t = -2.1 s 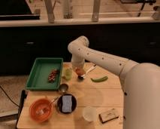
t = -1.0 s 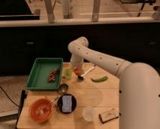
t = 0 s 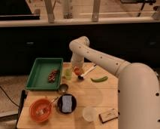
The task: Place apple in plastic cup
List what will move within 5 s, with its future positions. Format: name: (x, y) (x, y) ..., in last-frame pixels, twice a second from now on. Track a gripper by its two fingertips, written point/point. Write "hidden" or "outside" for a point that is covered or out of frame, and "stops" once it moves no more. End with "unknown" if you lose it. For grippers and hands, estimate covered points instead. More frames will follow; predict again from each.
red apple: (78, 71) (78, 71) (78, 70) (78, 70) (78, 70) (79, 69) (79, 69) (79, 68) (79, 68) stops
robot's right gripper: (77, 73)/(75, 73) (76, 73)/(75, 72) (77, 72)/(75, 72) (77, 72)/(75, 72) (77, 72)/(76, 71) (77, 71)/(76, 71) (78, 71)/(76, 71) (78, 71)/(76, 70) (78, 70)/(77, 70) stops

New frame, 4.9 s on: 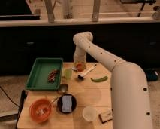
red apple: (80, 67) (80, 66) (81, 66) (81, 65) (82, 65) (81, 65) (79, 65) (75, 65) (71, 67) (68, 68) (68, 68)
robot's right gripper: (79, 69)/(77, 69) (79, 69)/(77, 69) (79, 68)/(78, 68) (80, 68)/(78, 67) (80, 67)/(79, 67) (81, 67)/(79, 67) (77, 67)/(76, 67) (73, 68)/(71, 68) (68, 70)/(66, 70) (67, 71)/(65, 71) (66, 71)/(64, 71)

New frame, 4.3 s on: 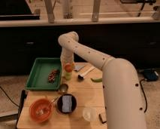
red apple: (68, 68) (68, 68) (67, 68) (67, 68) (66, 69) (67, 72) stops
robot's right gripper: (67, 71)/(66, 71) (66, 71)/(64, 71) (67, 71)/(64, 71) (71, 70)/(59, 71) (73, 69)/(57, 71) stops

